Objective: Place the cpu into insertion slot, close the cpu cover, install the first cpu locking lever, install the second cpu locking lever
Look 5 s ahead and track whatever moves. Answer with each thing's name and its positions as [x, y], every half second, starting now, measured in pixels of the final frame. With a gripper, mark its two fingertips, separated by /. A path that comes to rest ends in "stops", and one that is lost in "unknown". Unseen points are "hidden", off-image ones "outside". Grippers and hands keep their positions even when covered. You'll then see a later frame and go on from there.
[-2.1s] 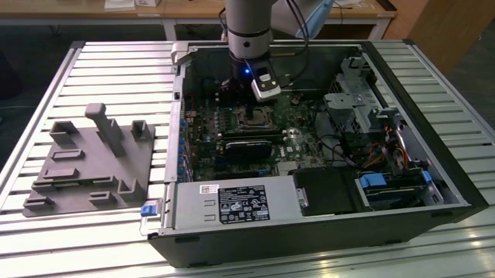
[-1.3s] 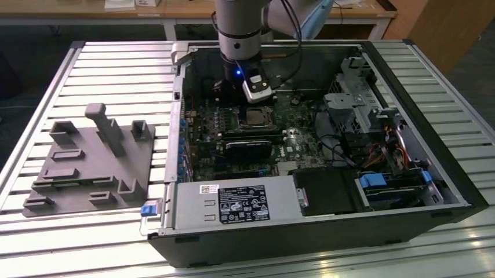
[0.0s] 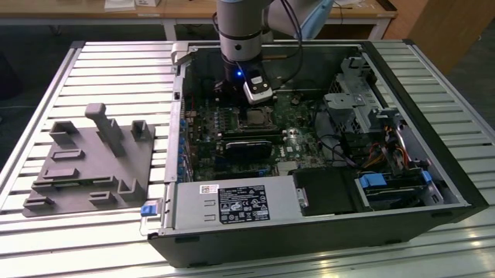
gripper: [245, 121]/[245, 121] [245, 120]/[245, 120] [245, 117]/[245, 117] [248, 117]/[247, 117] [255, 116]/[254, 116] [259, 116]/[259, 116] [259, 113]/[259, 113] [260, 110]/[259, 110] stops

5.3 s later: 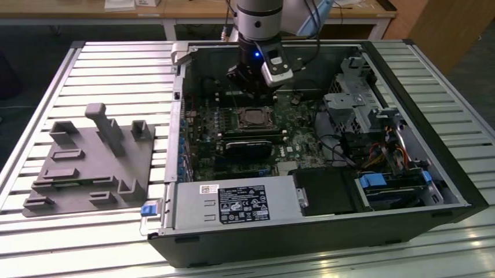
gripper: [258, 109]/[257, 109] [251, 109]/[251, 109] [245, 110]/[245, 110] [238, 110]/[238, 110] [233, 111]/[233, 111] [231, 109]/[231, 109] [230, 106]/[230, 106] [228, 104]/[228, 104] [228, 102]/[228, 102] [229, 101]/[229, 101] [234, 101]/[234, 101]

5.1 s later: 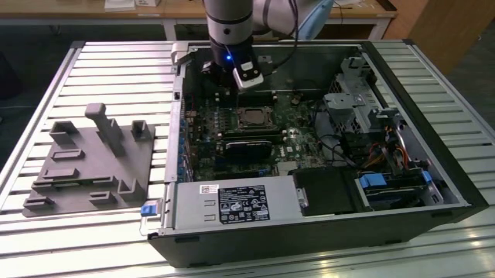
metal cpu locking lever: [237, 98] [246, 100] [251, 101] stops
gripper: [235, 101]/[235, 101] [241, 101]/[241, 101] [242, 101]/[242, 101] [244, 101]/[244, 101] [249, 102]/[248, 102] [251, 104]/[251, 104] stops

